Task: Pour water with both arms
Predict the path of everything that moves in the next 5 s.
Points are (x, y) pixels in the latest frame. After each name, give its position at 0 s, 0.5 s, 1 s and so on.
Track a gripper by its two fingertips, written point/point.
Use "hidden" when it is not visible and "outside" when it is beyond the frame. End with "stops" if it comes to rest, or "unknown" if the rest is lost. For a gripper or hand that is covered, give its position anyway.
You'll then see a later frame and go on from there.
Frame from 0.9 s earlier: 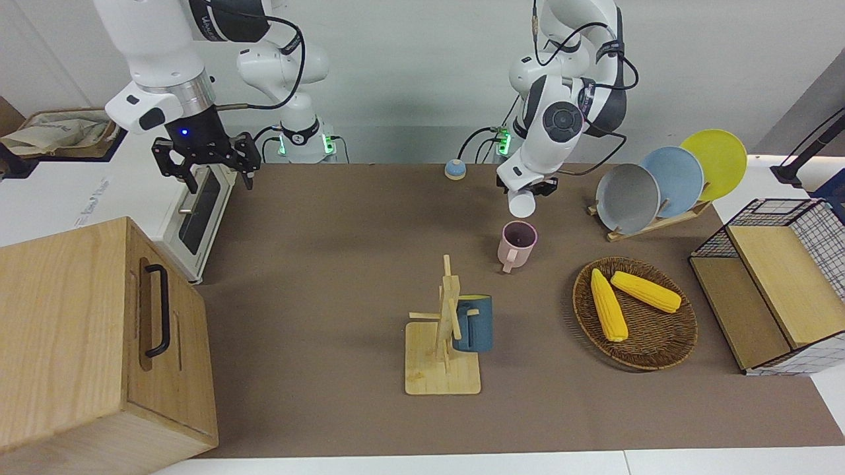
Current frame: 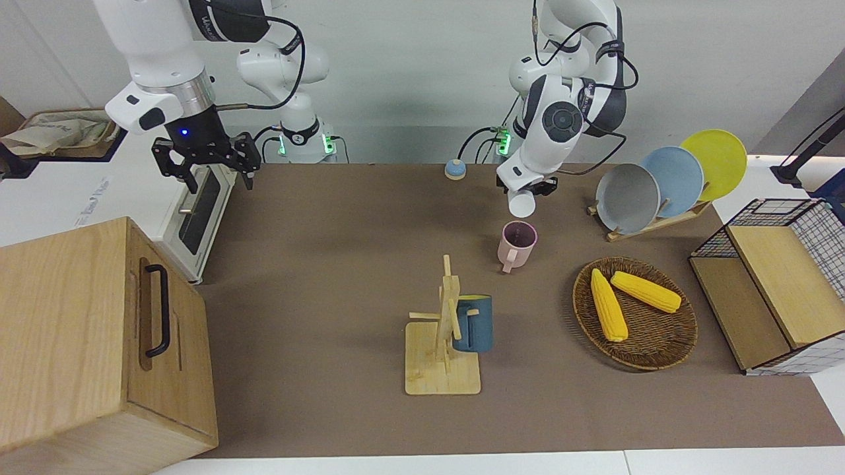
white bottle with metal rim: (520, 201) (519, 200) (524, 194) (544, 193) (591, 194) (653, 185) (741, 161) (814, 173) (844, 208) (844, 246) (839, 245)
right gripper: (507, 198)/(533, 199) (505, 198)/(532, 199) (508, 191)/(537, 193) (526, 191)/(556, 191) (571, 198)/(600, 194) (631, 195)/(657, 186) (718, 176)/(740, 164) (800, 186)/(813, 173) (838, 216)/(844, 202) (838, 250)/(844, 235) (820, 254)/(834, 239)

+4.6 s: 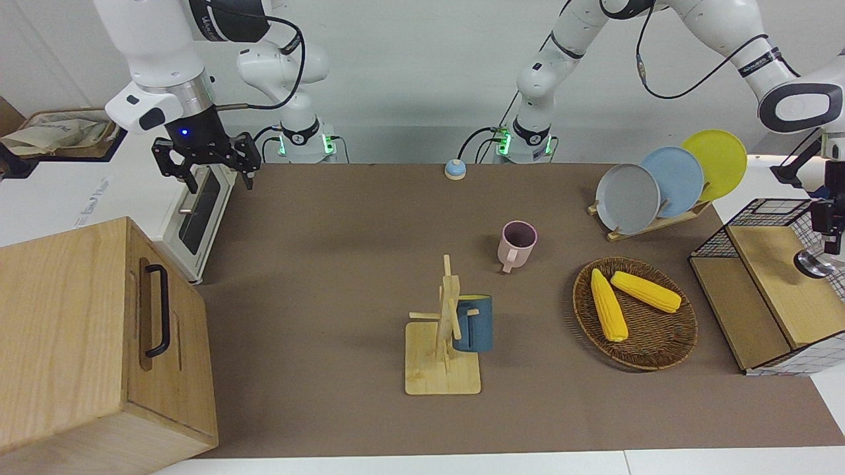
right gripper: (832, 253)/(844, 239) (817, 254)/(832, 240) (803, 254)/(823, 240) (800, 249)/(831, 238) (805, 236)/(840, 222) (797, 209)/(843, 203) (765, 198)/(820, 193) (731, 188)/(794, 184) (701, 189)/(764, 182) (649, 189)/(706, 185) (605, 182)/(654, 182)

